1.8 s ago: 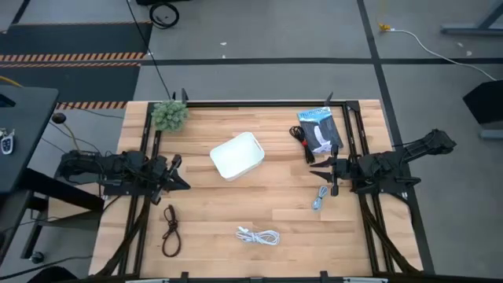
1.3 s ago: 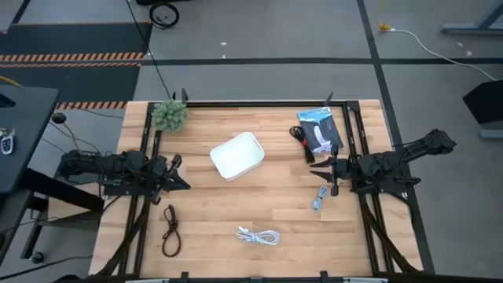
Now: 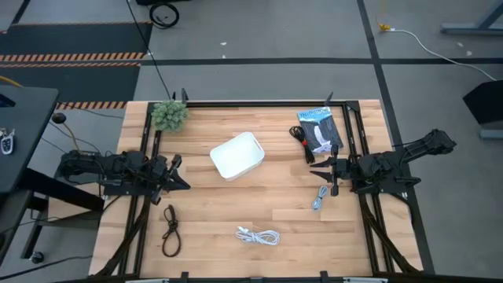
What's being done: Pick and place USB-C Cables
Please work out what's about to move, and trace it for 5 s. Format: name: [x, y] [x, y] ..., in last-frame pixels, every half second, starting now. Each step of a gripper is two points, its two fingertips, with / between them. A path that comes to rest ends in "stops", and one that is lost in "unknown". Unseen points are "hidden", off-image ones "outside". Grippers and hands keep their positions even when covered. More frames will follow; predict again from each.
robot's right gripper: [309, 171]/[310, 166] [309, 171]/[310, 166] [309, 171]/[310, 166] [310, 168]/[310, 163] [332, 129]/[334, 124] [309, 122]/[312, 118] [299, 136]/[302, 132] [300, 142]/[304, 136] [301, 147]/[307, 141] [303, 145]/[306, 142] [297, 142]/[298, 140]

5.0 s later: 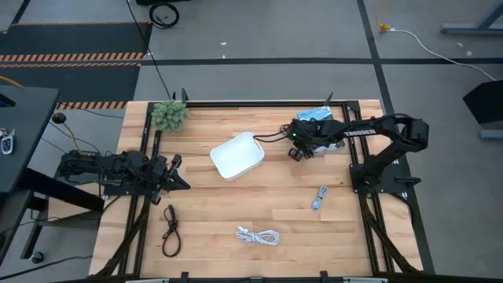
black cable with red tie: [296, 141] [272, 146] [248, 152] [234, 156] stops
robot's right gripper: [297, 142]/[298, 140] [269, 137]/[270, 133] [247, 152]/[246, 148] [235, 160]/[234, 157] [239, 158]/[237, 152] [244, 163]/[243, 155] [255, 209]/[252, 199] [260, 216]/[257, 205] [305, 201]/[301, 191] [326, 198]/[321, 190] [326, 196]/[320, 189]

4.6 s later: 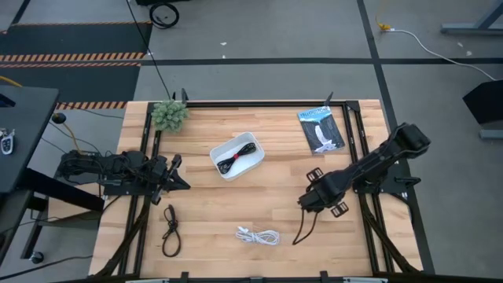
small light blue cable: hidden hidden hidden hidden [288, 192] [268, 173] [253, 159] [252, 154] [254, 149] [245, 156] [246, 158]
robot's right gripper: [328, 198]/[322, 190] [325, 198]/[318, 191] [326, 197]/[319, 192] [324, 197]/[322, 195] [298, 191]/[297, 189] [271, 170]/[271, 168] [249, 160]/[249, 159] [251, 151]/[251, 149] [252, 153]/[252, 151] [246, 157]/[246, 155] [246, 163]/[246, 156]

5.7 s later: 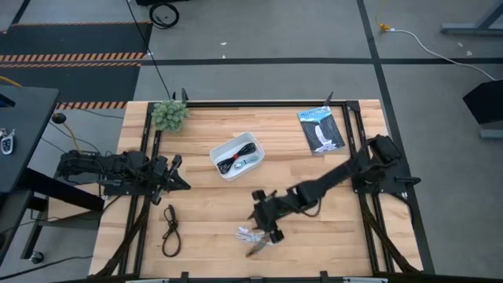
white coiled cable: [259, 237] [259, 236] [258, 233] [257, 223] [248, 191] [240, 166] [241, 160] stops
robot's right gripper: [252, 229]/[249, 219] [255, 246]/[249, 228] [257, 242]/[253, 226] [257, 228]/[256, 224] [252, 190]/[250, 187] [241, 167]/[239, 164] [243, 157]/[240, 152] [243, 160]/[239, 153] [243, 169]/[238, 158] [248, 184]/[244, 174] [264, 176]/[263, 164]

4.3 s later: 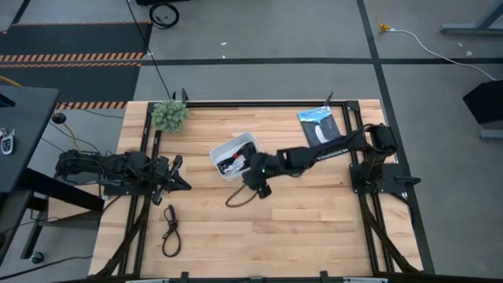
robot's left gripper: [191, 188]/[190, 189] [191, 188]/[190, 189] [192, 186]/[191, 187] [192, 175]/[192, 176] [187, 151]/[187, 153] [167, 163]/[167, 164] [204, 167]/[203, 169] [183, 191]/[183, 191] [180, 200]/[180, 201] [172, 213]/[168, 218] [173, 213]/[164, 219]
robot's right gripper: [243, 181]/[240, 171] [257, 181]/[254, 170] [279, 176]/[277, 163] [289, 172]/[289, 159] [294, 159]/[295, 145] [291, 155]/[293, 142] [292, 150]/[295, 137] [288, 163]/[289, 150] [279, 166]/[281, 153] [289, 155]/[291, 140] [285, 163]/[286, 149]

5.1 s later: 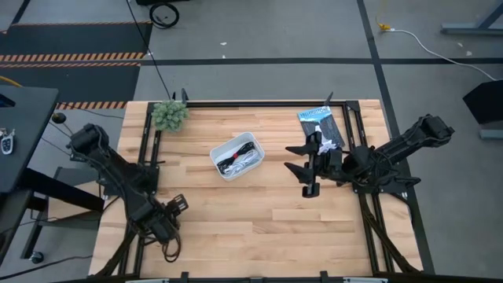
dark brown looped cable: [171, 231] [171, 231] [171, 231] [171, 231] [171, 231] [172, 231] [189, 225] [213, 206] [240, 166] [240, 152] [239, 152]
robot's left gripper: [175, 213]/[165, 219] [175, 218]/[165, 224] [178, 224]/[167, 229] [177, 220]/[166, 225] [178, 220]/[168, 226] [175, 221]/[171, 224] [183, 222]/[182, 222] [206, 197]/[206, 198] [230, 166]/[230, 167] [232, 154]/[232, 155] [230, 154]/[233, 157]

